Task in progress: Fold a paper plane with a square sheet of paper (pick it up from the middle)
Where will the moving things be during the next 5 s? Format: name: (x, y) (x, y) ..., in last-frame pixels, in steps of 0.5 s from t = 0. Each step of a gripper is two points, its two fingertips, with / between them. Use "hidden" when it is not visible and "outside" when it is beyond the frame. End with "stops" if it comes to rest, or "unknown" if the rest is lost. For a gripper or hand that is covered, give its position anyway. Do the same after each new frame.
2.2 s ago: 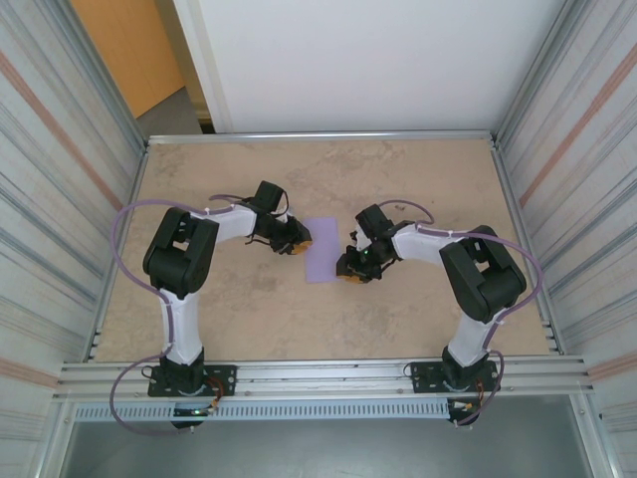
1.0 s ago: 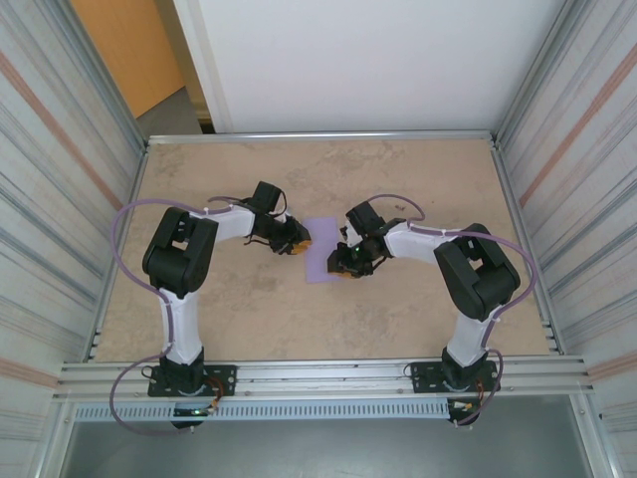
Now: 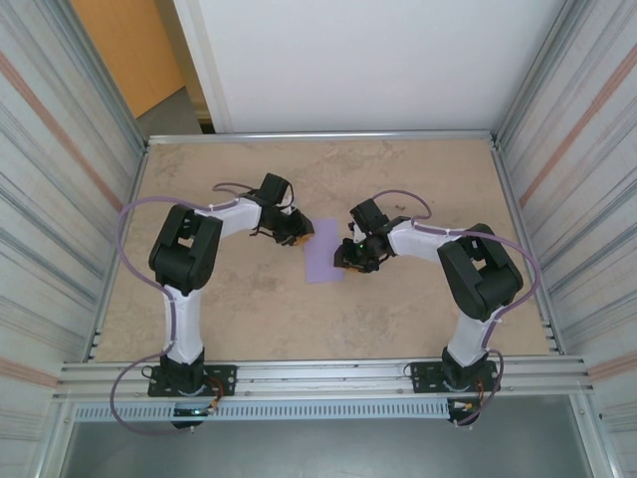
robot's right gripper: (337, 264)/(346, 266) (335, 266)/(345, 268) (330, 271)/(340, 272) (324, 269)/(333, 270) (324, 261)/(335, 263) (329, 259)/(339, 261) (324, 261)/(334, 263) (321, 260)/(331, 262) (330, 236)/(340, 239) (326, 218)/(336, 221) (325, 219)/(334, 221)

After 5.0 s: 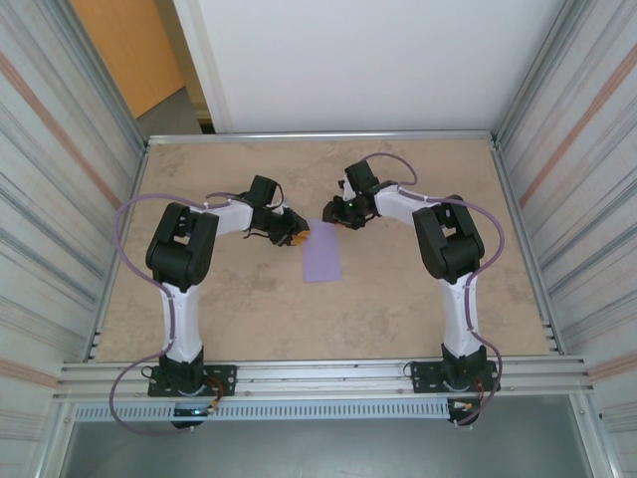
robot's right gripper: (325, 219)/(334, 221) (324, 222)/(333, 225) (325, 236)/(334, 238) (327, 257)/(332, 259) (328, 270)/(332, 272) (332, 271)/(333, 271) (320, 259)/(321, 259) (313, 256)/(313, 256) stops

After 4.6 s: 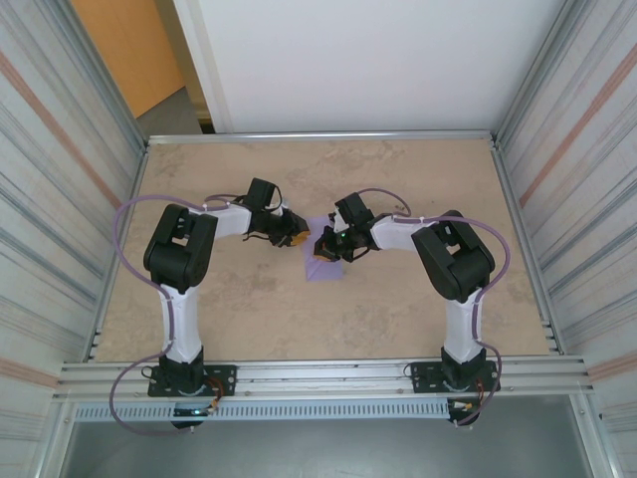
robot's left gripper: (306, 238)/(310, 234) (306, 238)/(310, 234) (306, 238)/(310, 234) (306, 238)/(310, 234) (306, 237)/(310, 233) (293, 228)/(299, 223) (306, 242)/(308, 241) (310, 248)/(311, 248) stops
robot's right gripper: (314, 254)/(314, 254) (314, 254)/(314, 254) (313, 253)/(314, 253) (314, 254)/(314, 255) (311, 252)/(316, 254) (306, 249)/(316, 254) (315, 254)/(317, 255) (316, 254)/(316, 254) (316, 253)/(317, 253) (321, 247)/(322, 247) (339, 237)/(340, 238)

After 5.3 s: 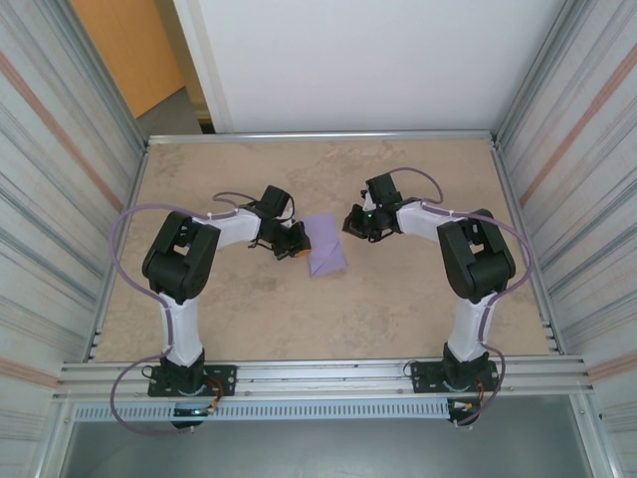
robot's left gripper: (309, 250)/(309, 250) (309, 250)/(310, 250) (316, 245)/(318, 244) (323, 257)/(324, 257) (324, 261)/(324, 261) (324, 263)/(324, 263) (322, 266)/(322, 266) (319, 270)/(319, 270) (309, 281)/(309, 281) (316, 263)/(316, 263) (314, 269)/(314, 269)
robot's right gripper: (344, 229)/(345, 229) (324, 249)/(325, 249) (326, 250)/(326, 250) stops

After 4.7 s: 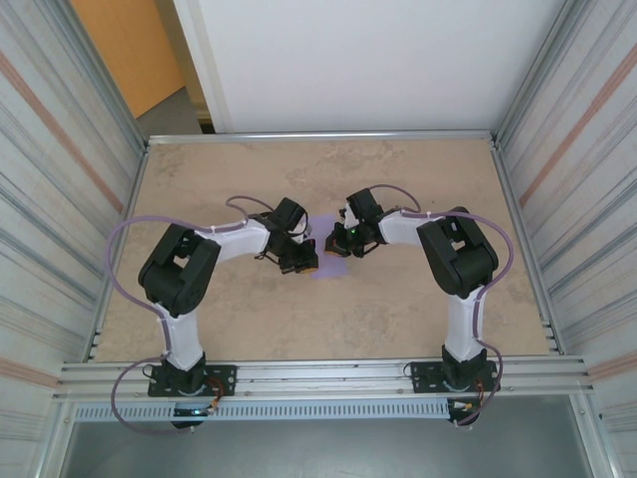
folded purple paper: (324, 245) (326, 244) (326, 244) (326, 244) (326, 244) (325, 245) (325, 245) (326, 240) (327, 215) (320, 191) (316, 190)
robot's left gripper: (316, 268)/(316, 268) (314, 269)/(314, 269) (313, 270)/(313, 270) (314, 266)/(315, 266) (316, 242)/(321, 240) (312, 248)/(317, 246) (311, 248)/(316, 246) (307, 246)/(313, 242) (287, 223)/(299, 211) (303, 215)/(312, 203) (310, 205)/(313, 199)
robot's right gripper: (326, 249)/(327, 250) (324, 250)/(325, 250) (330, 247)/(331, 247) (352, 224)/(355, 225) (333, 240)/(340, 245) (331, 245)/(337, 250) (328, 246)/(333, 250) (325, 245)/(326, 245) (330, 205)/(331, 205) (324, 187)/(324, 188) (323, 186)/(323, 187)

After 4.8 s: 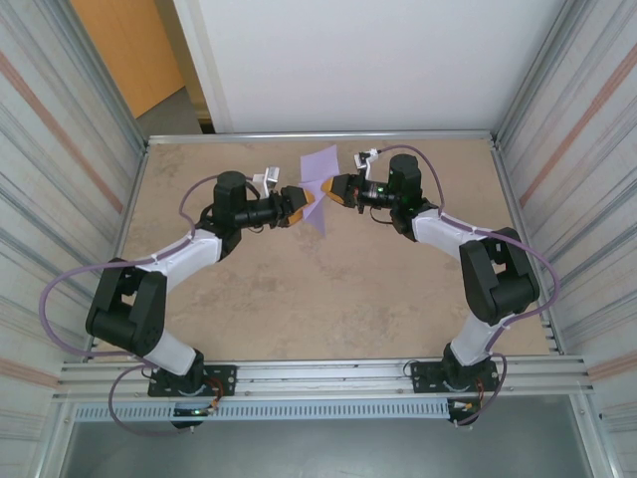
folded purple paper: (317, 188) (314, 193) (302, 199) (269, 214) (284, 234) (290, 242) (291, 242) (296, 243) (307, 243) stops
robot's left gripper: (309, 208)/(313, 200) (309, 201)/(310, 199) (297, 211)/(297, 211) (260, 216)/(260, 216) (286, 242)/(290, 243) (289, 243)/(303, 238) (264, 257)/(276, 247) (268, 260)/(280, 249) (281, 266)/(290, 259) (289, 260)/(298, 254) (287, 263)/(296, 258)
robot's right gripper: (323, 186)/(323, 187) (323, 188)/(324, 191) (351, 193)/(357, 199) (366, 200)/(376, 206) (376, 204)/(385, 210) (352, 213)/(361, 218) (294, 245)/(301, 247) (304, 253)/(310, 254) (316, 254)/(320, 254) stops

